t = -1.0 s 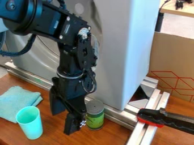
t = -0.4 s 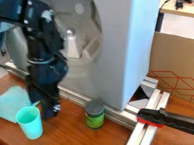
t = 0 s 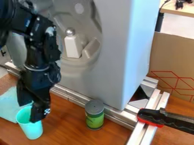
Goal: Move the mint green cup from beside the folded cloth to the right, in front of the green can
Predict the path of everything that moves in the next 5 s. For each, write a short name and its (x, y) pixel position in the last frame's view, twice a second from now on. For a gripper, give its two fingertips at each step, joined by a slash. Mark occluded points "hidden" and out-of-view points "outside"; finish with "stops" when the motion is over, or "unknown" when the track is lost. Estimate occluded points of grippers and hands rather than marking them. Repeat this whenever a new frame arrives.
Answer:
mint green cup: (30, 122) (30, 122) (30, 122) (30, 122) (30, 122) (69, 122) (107, 133) (114, 133) (118, 130) (111, 131) (103, 134)
black robot gripper: (23, 105)/(34, 122) (26, 111)/(36, 127) (29, 117)/(39, 133) (29, 122)/(36, 134) (29, 127)/(31, 130) (69, 130)/(70, 134) (106, 142)/(108, 144) (114, 143)/(115, 144) (116, 139)/(118, 143) (109, 136)/(112, 144) (94, 127)/(103, 144)

